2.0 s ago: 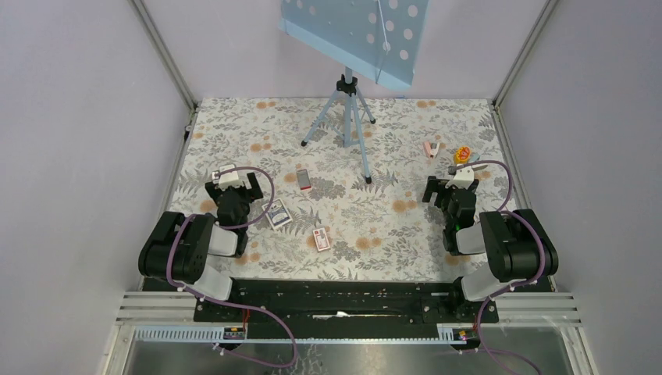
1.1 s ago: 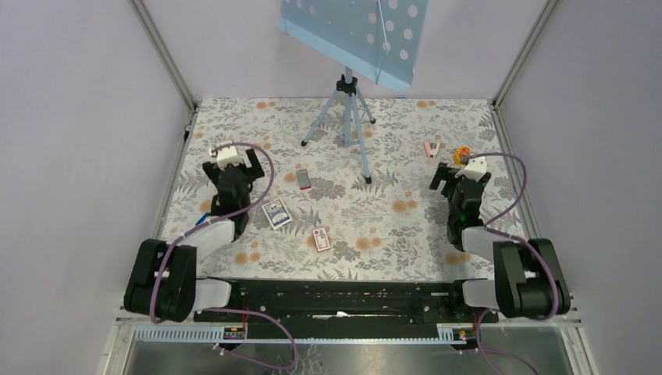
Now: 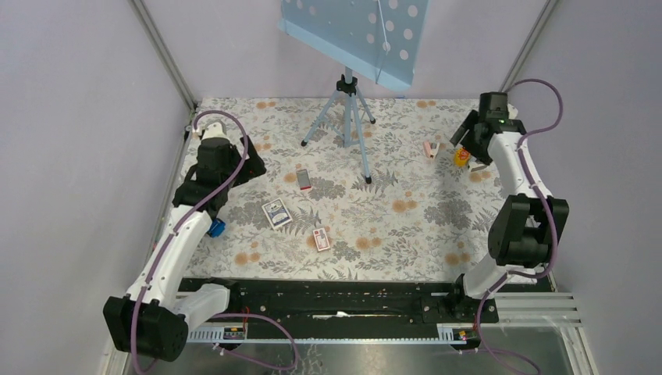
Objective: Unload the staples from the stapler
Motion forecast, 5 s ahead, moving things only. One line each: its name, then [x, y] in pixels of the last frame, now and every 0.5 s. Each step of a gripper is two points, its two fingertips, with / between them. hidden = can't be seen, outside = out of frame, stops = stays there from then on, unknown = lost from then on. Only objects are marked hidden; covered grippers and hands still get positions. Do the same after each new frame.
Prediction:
light blue and white stapler: [476, 163] [476, 163] [476, 163] [476, 163] [476, 163] [476, 163] [476, 163] [476, 163] [478, 162] [470, 161] [402, 199]
robot's left gripper: [234, 173]/[262, 161] [236, 187]/[265, 179] [240, 187]/[269, 180] [240, 187]/[269, 180] [240, 187]/[269, 181] [240, 188]/[269, 182] [241, 189]/[269, 182] [240, 189]/[269, 182] [240, 189]/[269, 182] [232, 186]/[261, 177] [259, 185]/[286, 179]
robot's right gripper: [457, 145]/[478, 159] [479, 158]/[491, 170] [482, 163]/[490, 174] [483, 160]/[490, 170] [482, 164]/[487, 170] [482, 162]/[488, 170] [485, 154]/[491, 162] [480, 160]/[485, 167] [480, 164]/[483, 168] [479, 154]/[483, 159] [401, 196]/[406, 199]

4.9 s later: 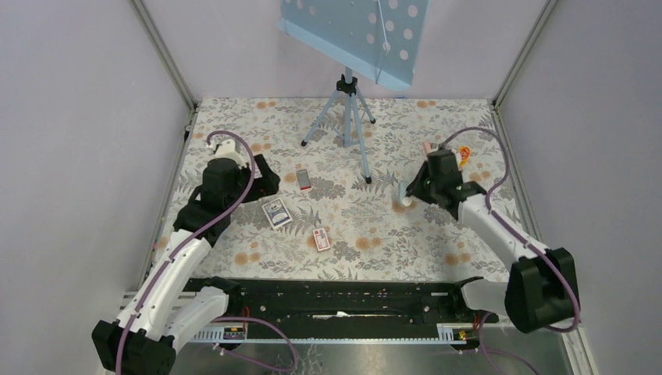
light blue and white stapler: [405, 194] [377, 231] [364, 226] stops
robot's left gripper: [251, 184]/[279, 177] [311, 194]/[335, 195] [330, 187]/[347, 187] [344, 196]/[359, 197] [352, 203]/[360, 204] [350, 202]/[364, 205] [360, 208]/[365, 209] [359, 208]/[364, 210] [357, 210]/[363, 211] [355, 212]/[367, 216] [363, 212]/[366, 213]
robot's right gripper: [408, 189]/[413, 192] [380, 223]/[385, 225] [362, 219]/[366, 221] [362, 217]/[365, 220] [360, 216]/[363, 220] [360, 216]/[363, 219] [361, 216]/[363, 220] stops

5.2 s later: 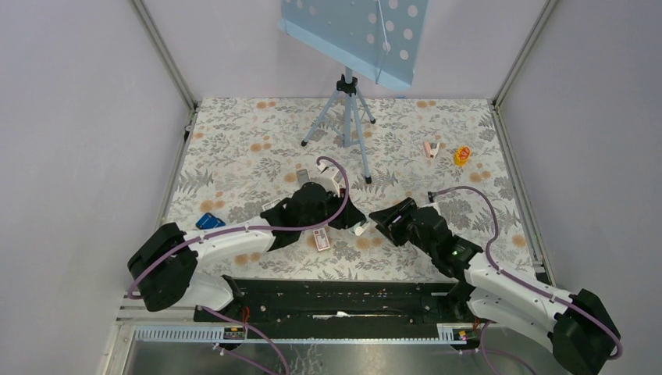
light blue and white stapler: [358, 226] [358, 227] [355, 228] [351, 229] [347, 228] [348, 225] [349, 222] [344, 222] [343, 218] [344, 214] [353, 205]
robot's left gripper: [360, 215]/[364, 216] [359, 215]/[363, 217] [357, 216]/[361, 218] [354, 213]/[358, 214] [353, 208]/[357, 209] [352, 207]/[357, 208] [354, 212]/[359, 214] [351, 212]/[355, 214] [352, 203]/[356, 205] [350, 187]/[354, 190] [359, 192]/[362, 196]
robot's right gripper: [370, 214]/[377, 224] [371, 218]/[379, 227] [363, 220]/[370, 228] [359, 231]/[364, 235] [351, 237]/[356, 242] [367, 231]/[374, 235] [384, 232]/[393, 237] [384, 233]/[394, 238] [384, 228]/[394, 233] [355, 218]/[365, 206] [344, 229]/[344, 199]

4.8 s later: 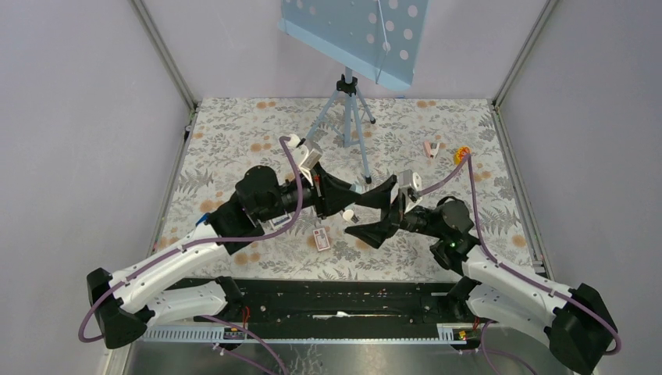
light blue and white stapler: [354, 203] [351, 209] [351, 210] [351, 210] [353, 212] [370, 183] hidden hidden [391, 195] stops
robot's left gripper: [358, 190]/[361, 194] [359, 196]/[361, 200] [359, 198]/[360, 203] [359, 197]/[360, 202] [358, 193]/[362, 206] [328, 171]/[351, 188] [296, 182]/[327, 189] [278, 187]/[310, 192] [274, 191]/[306, 196] stops
robot's right gripper: [345, 228]/[348, 200] [345, 228]/[344, 205] [343, 225]/[341, 208] [342, 225]/[339, 212] [341, 224]/[340, 214] [355, 189]/[360, 183] [396, 172]/[405, 172] [389, 186]/[398, 186] [386, 197]/[394, 196] [384, 199]/[399, 198] [412, 163]/[427, 166]

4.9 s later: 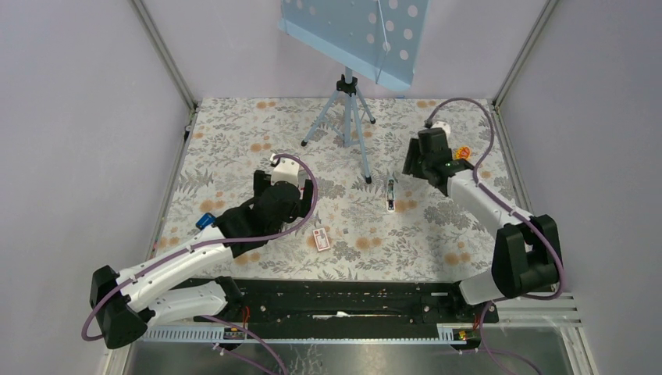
pink and white stapler: hidden [431, 149] [431, 149] [431, 149] [419, 164] [403, 183] [387, 201] [368, 205] [363, 203] [360, 203] [357, 205]
robot's left gripper: [273, 189]/[305, 195] [274, 189]/[306, 195] [276, 190]/[307, 197] [277, 191]/[308, 198] [277, 191]/[308, 198] [280, 189]/[311, 196] [314, 181]/[341, 185] [340, 190]/[362, 193] [349, 194]/[366, 196] [355, 196]/[363, 197] [356, 198]/[359, 199]
robot's right gripper: [407, 167]/[423, 170] [434, 150]/[443, 153] [439, 144]/[445, 147] [437, 143]/[444, 146] [437, 146]/[438, 146] [441, 159]/[441, 159] [396, 195]/[396, 195] [375, 201]/[375, 201] [369, 199]/[369, 199] [368, 201]/[368, 201] [368, 197]/[374, 200]

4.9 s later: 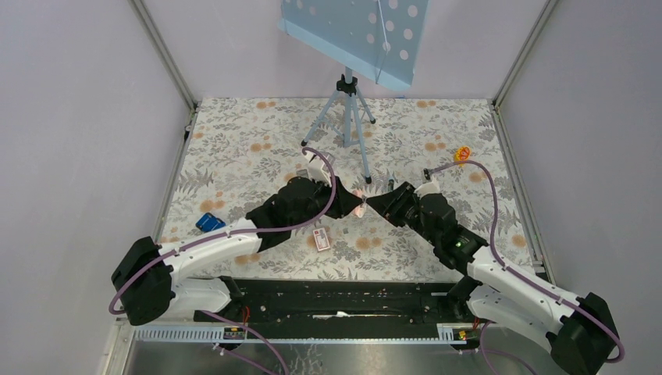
pink and white stapler: [359, 204] [346, 211] [342, 214] [340, 214] [337, 211] [333, 210] hidden [335, 228] [334, 229] [339, 229] [344, 228]
robot's left gripper: [357, 198]/[361, 199] [340, 210]/[343, 213] [340, 211]/[343, 215] [337, 209]/[340, 213] [337, 204]/[339, 207] [333, 207]/[336, 210] [350, 203]/[353, 206] [347, 223]/[350, 226] [348, 224]/[350, 227] stops
robot's right gripper: [367, 199]/[372, 202] [358, 195]/[368, 195] [344, 201]/[351, 201] [348, 206]/[355, 205] [343, 221]/[351, 220] [360, 219]/[371, 219] [383, 215]/[397, 217] [392, 219]/[407, 222] [390, 222]/[407, 225] [372, 229]/[388, 232] [352, 232]/[366, 236]

